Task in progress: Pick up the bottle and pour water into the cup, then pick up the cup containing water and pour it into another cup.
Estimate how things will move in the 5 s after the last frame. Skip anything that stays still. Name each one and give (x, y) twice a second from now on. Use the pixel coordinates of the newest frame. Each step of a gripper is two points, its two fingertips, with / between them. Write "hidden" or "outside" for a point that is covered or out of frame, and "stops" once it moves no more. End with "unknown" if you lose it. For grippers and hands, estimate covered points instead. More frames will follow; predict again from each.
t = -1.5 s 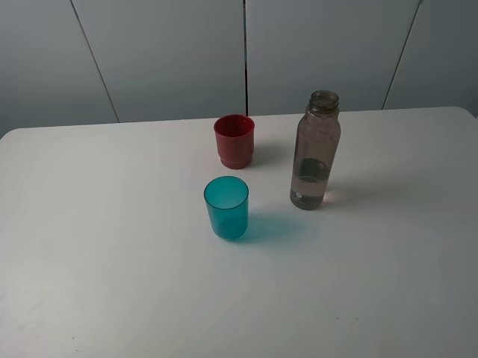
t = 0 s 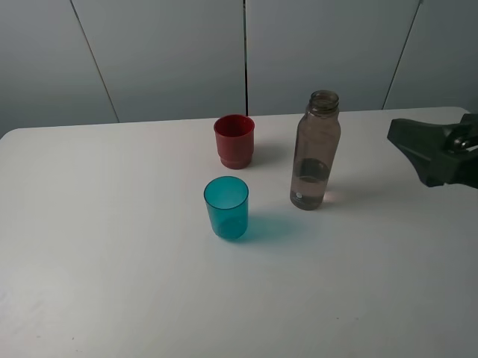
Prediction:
smoky transparent bottle: (315, 151) (315, 151) (315, 151) (315, 151) (315, 151) (315, 150) (316, 147) (318, 140) (307, 138) (299, 136) (297, 136)
black robot gripper: (390, 128)/(463, 119) (345, 155)/(408, 139) (313, 160)/(371, 141) (291, 158)/(343, 140) (283, 151)/(327, 137) (283, 147)/(320, 135) (286, 146)/(320, 131) (287, 148)/(318, 124) (286, 152)/(304, 116) (285, 155)/(292, 110) (289, 156)/(281, 114)

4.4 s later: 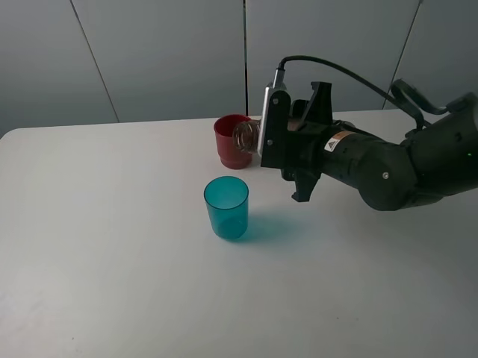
smoky transparent bottle: (299, 136) (297, 136) (295, 136) (294, 132) (293, 127) (291, 124) (287, 122) (284, 120) (280, 117) (278, 116) (277, 103)
black robot gripper: (285, 155)/(294, 110) (288, 156)/(283, 113) (292, 157)/(273, 117) (294, 154)/(268, 116) (294, 149)/(265, 113) (293, 147)/(262, 111) (292, 145)/(258, 111) (289, 143)/(253, 109) (286, 140)/(248, 106) (284, 139)/(246, 105) (277, 129)/(257, 85)

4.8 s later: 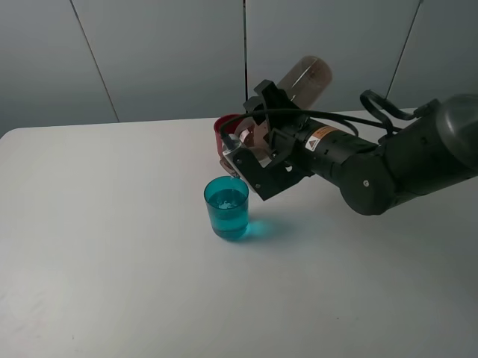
smoky transparent bottle: (278, 116) (276, 86) (313, 85) (338, 101) (339, 113) (340, 118) (343, 122) stops
black robot gripper: (284, 139)/(246, 105) (268, 115)/(273, 56) (290, 95)/(315, 66) (309, 100)/(344, 87) (312, 111)/(347, 99) (308, 112)/(350, 100) (304, 108)/(354, 96) (320, 62)/(378, 49) (320, 23)/(384, 8) (258, 103)/(318, 73) (273, 169)/(328, 133)

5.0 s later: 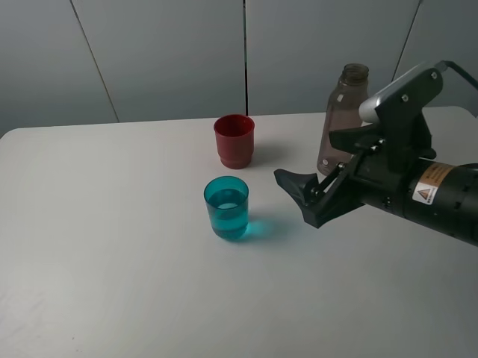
black robot gripper: (275, 175)/(330, 138) (271, 221)/(318, 177) (247, 234)/(288, 193) (240, 233)/(271, 187) (233, 231)/(257, 182) (230, 226)/(249, 178) (226, 222)/(240, 175) (219, 223)/(233, 177) (216, 220)/(230, 176) (214, 217)/(231, 177) (214, 217)/(235, 180)

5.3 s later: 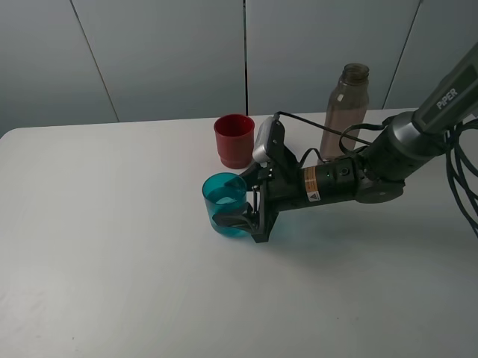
teal transparent cup: (226, 204) (224, 186) (229, 154) (238, 123) (247, 87) (251, 69) (251, 68) (253, 77) (255, 86) (258, 87) (261, 88)
black robot gripper: (213, 218)/(234, 181) (210, 199)/(234, 164) (211, 163)/(240, 133) (218, 128)/(250, 104) (225, 90)/(258, 71) (230, 73)/(261, 54) (231, 74)/(260, 51) (234, 87)/(260, 60) (237, 98)/(260, 68) (242, 102)/(262, 69) (248, 105)/(263, 68)

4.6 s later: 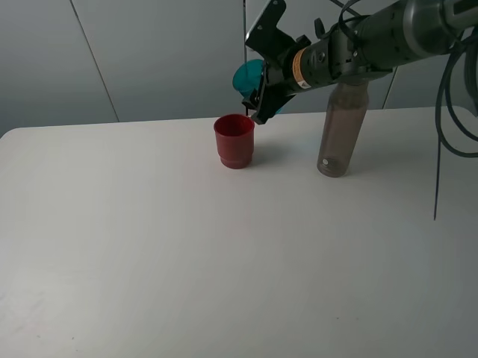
teal transparent cup: (259, 87) (262, 88) (265, 90) (261, 84) (261, 78) (264, 75) (265, 73) (266, 71) (262, 69) stops
black robot gripper: (243, 103)/(262, 69) (250, 105)/(263, 68) (255, 108)/(265, 68) (254, 103)/(260, 62) (256, 98)/(259, 57) (261, 95)/(260, 53) (263, 93)/(261, 51) (265, 92)/(261, 50) (262, 90)/(256, 49) (262, 88)/(251, 48) (265, 88)/(247, 50)

